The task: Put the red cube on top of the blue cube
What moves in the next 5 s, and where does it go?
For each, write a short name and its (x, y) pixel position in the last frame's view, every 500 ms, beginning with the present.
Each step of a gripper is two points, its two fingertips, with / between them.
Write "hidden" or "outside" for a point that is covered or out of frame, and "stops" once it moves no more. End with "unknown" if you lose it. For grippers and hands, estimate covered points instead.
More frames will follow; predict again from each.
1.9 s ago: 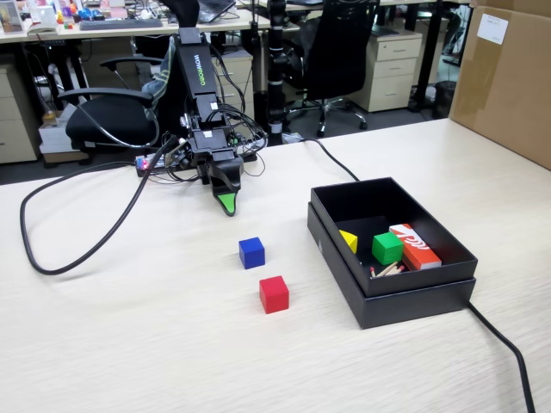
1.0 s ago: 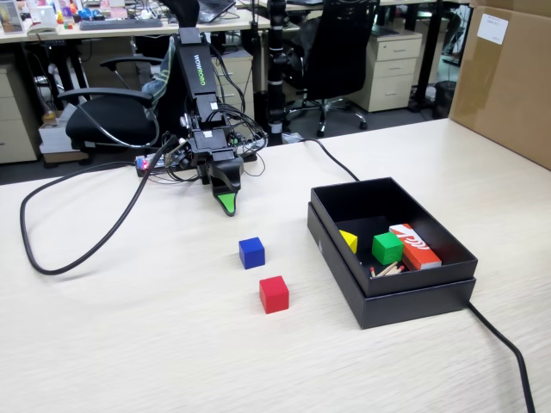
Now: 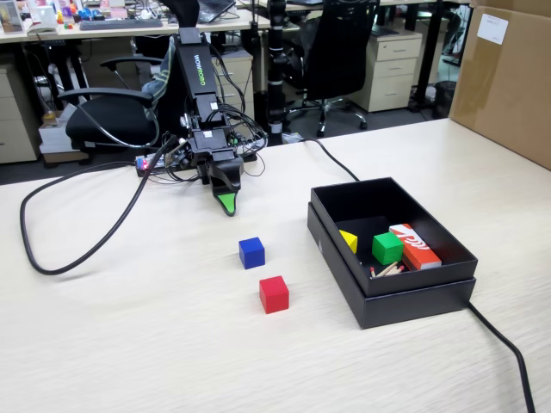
red cube: (274, 294) (274, 294) (274, 294) (274, 294) (274, 294) (274, 294) (273, 293) (273, 290) (272, 288) (267, 242) (260, 228)
black robot gripper: (231, 215)/(236, 192) (231, 215)/(236, 192) (232, 214)/(238, 194) (240, 190)/(248, 172) (252, 208)/(263, 200) (261, 252)/(273, 258) (265, 273)/(275, 285) (267, 278)/(275, 292) (269, 283)/(275, 299) (264, 244)/(269, 256) (258, 231)/(263, 242)

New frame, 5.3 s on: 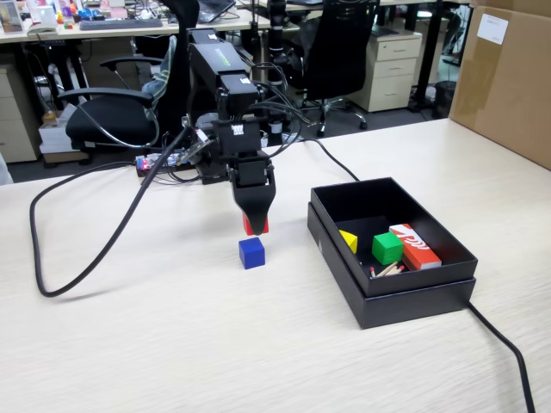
red cube: (256, 220) (249, 223) (249, 227) (248, 229) (248, 232) (249, 236) stops
black robot gripper: (254, 224)/(258, 234) (248, 226)/(251, 237) (248, 230)/(251, 242) (247, 232)/(250, 244) (248, 234)/(250, 247) (248, 237)/(253, 250) (248, 226)/(256, 235) (243, 208)/(253, 212) (237, 196)/(247, 195) (238, 209)/(247, 193) (239, 217)/(246, 192)

